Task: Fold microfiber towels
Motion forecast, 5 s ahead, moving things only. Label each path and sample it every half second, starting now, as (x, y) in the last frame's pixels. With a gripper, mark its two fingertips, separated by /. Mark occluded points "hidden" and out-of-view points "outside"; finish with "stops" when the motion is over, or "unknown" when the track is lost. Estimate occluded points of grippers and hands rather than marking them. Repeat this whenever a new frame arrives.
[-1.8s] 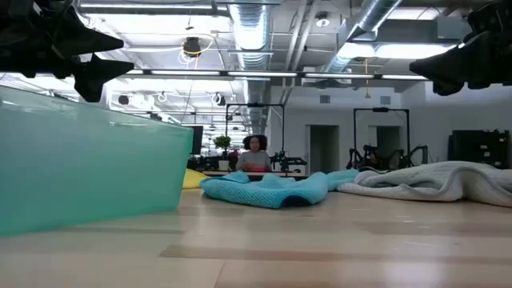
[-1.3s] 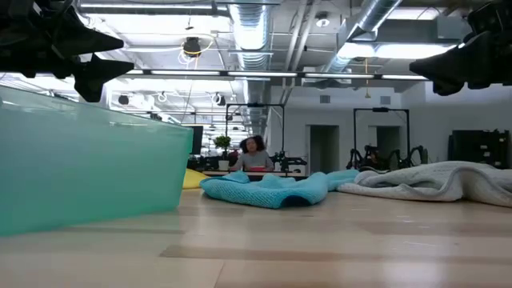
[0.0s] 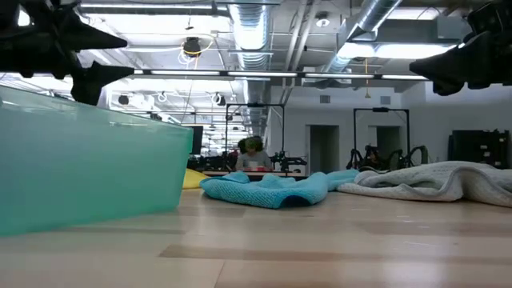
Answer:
robot's left gripper: (135, 71)/(128, 46) (135, 79)/(136, 54) (135, 65)/(134, 39) (135, 62)/(133, 36) (141, 40)/(139, 13) (180, 34)/(188, 10) (212, 107)/(230, 102) (217, 98)/(235, 94) (200, 60)/(216, 51) (190, 64)/(207, 57) (190, 64)/(207, 57)
robot's right gripper: (415, 66)/(409, 70) (407, 76)/(403, 72) (406, 76)/(403, 72) (410, 24)/(405, 33) outside (409, 19)/(406, 30) (373, 47)/(376, 56) (334, 88)/(340, 92) (292, 137)/(300, 141) (274, 167)/(284, 169) (277, 175)/(287, 176)

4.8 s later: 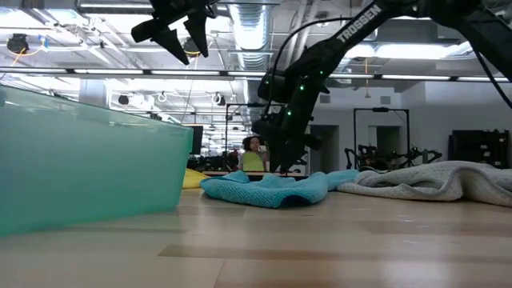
teal microfiber towel: (266, 190) (266, 190) (266, 190) (273, 182) (283, 178) (290, 180) (301, 179) (310, 180) (318, 180) stops
robot's left gripper: (190, 64)/(207, 57) (190, 64)/(207, 57) (190, 64)/(207, 57) (191, 64)/(208, 57) (213, 102)/(229, 91) (261, 145)/(275, 137) (296, 136)/(306, 130) (309, 124)/(317, 118) (329, 134)/(339, 133) (326, 153)/(338, 157) (327, 153)/(338, 159)
robot's right gripper: (274, 173)/(284, 175) (279, 177)/(286, 178) (279, 187)/(282, 188) (284, 148)/(284, 148) (329, 139)/(330, 139) (364, 164)/(367, 165) (375, 162)/(378, 163) (398, 130)/(415, 137) (437, 95)/(460, 103) (439, 98)/(461, 105) (441, 99)/(462, 105)

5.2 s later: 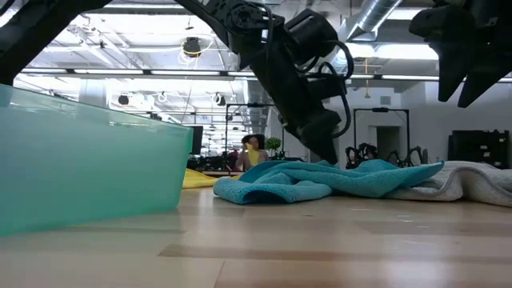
robot's left gripper: (326, 152)/(335, 159) (319, 161)/(325, 170) (303, 153)/(307, 158) (305, 155)/(310, 158) (308, 155)/(314, 158) (313, 155)/(317, 156) (311, 157)/(314, 158) (310, 158)/(311, 158) (309, 159)/(309, 159) (305, 162)/(305, 162) (306, 161)/(306, 161)
robot's right gripper: (441, 99)/(462, 105) (441, 99)/(462, 105) (439, 99)/(460, 105) (441, 100)/(461, 105) (438, 99)/(458, 104) (438, 99)/(458, 104) (434, 97)/(454, 103) (429, 104)/(448, 113) (429, 154)/(456, 167) (421, 159)/(446, 173) (407, 176)/(430, 189)

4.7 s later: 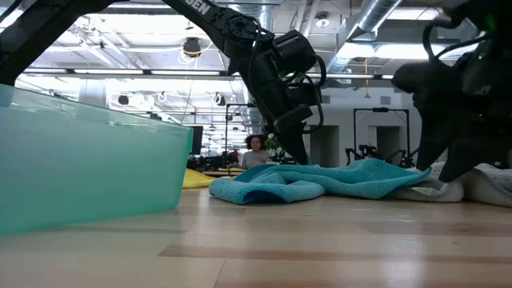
teal microfiber towel: (313, 181) (313, 181) (317, 173) (312, 148) (306, 114) (296, 91) (302, 68) (316, 74) (331, 70) (347, 82) (364, 97)
robot's left gripper: (306, 161)/(306, 161) (306, 161)/(306, 161) (306, 149)/(306, 149) (306, 91)/(306, 91) (268, 34)/(268, 34) outside outside outside outside (251, 42)/(251, 42) (207, 34)/(207, 34)
robot's right gripper: (417, 166)/(441, 178) (404, 179)/(421, 188) (410, 165)/(411, 166) (414, 87)/(414, 87) (397, 39)/(397, 39) outside outside outside (403, 2)/(403, 2) (455, 31)/(455, 32) outside

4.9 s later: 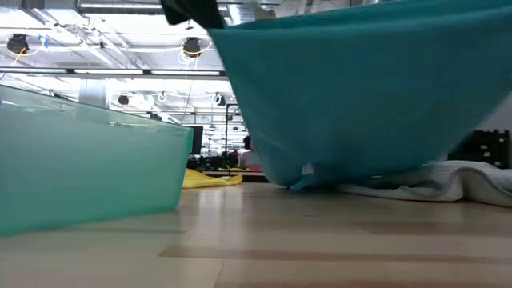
teal microfiber towel: (361, 92) (375, 116) (375, 139) (360, 157) (361, 167) (364, 174) (371, 181) (374, 184) stops
robot's left gripper: (215, 32)/(215, 32) (212, 46)/(212, 46) (251, 100)/(251, 100) (250, 116)/(250, 116) (255, 128)/(255, 128) (260, 140)/(260, 140) (264, 144)/(266, 144) (270, 118)/(278, 115) (264, 83)/(255, 73) (268, 141)/(253, 144) (265, 154)/(249, 160)
robot's right gripper: outside outside (490, 88)/(490, 88) (452, 117)/(452, 117) (439, 137)/(440, 137) (432, 152)/(433, 152) (431, 157)/(437, 157) (420, 115)/(423, 122) (504, 109)/(475, 120) outside/(490, 141) outside/(480, 149)

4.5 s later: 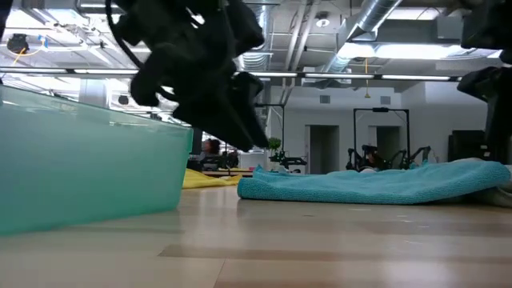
teal microfiber towel: (374, 184) (374, 184) (374, 184) (374, 184) (374, 184) (374, 184) (374, 184) (375, 184) (376, 186) (374, 184) (375, 173)
translucent green plastic bin: (86, 163) (83, 163) (79, 163) (75, 162) stops
robot's left gripper: (268, 141)/(253, 144) (265, 154)/(249, 160) (239, 182)/(221, 188) (208, 124)/(189, 125) (261, 159)/(246, 164) (256, 184)/(243, 192) (249, 190)/(242, 194) (249, 191)/(243, 194) (252, 193)/(246, 196) (262, 188)/(261, 189) (245, 155)/(245, 155)
robot's right gripper: outside/(490, 141) outside/(480, 149) (502, 151)/(474, 149) (466, 146)/(449, 145) (467, 145)/(449, 144) (467, 145)/(449, 144) (473, 138)/(451, 139) (499, 173)/(471, 168) outside/(488, 193) (499, 190)/(495, 189) (509, 171)/(501, 171)

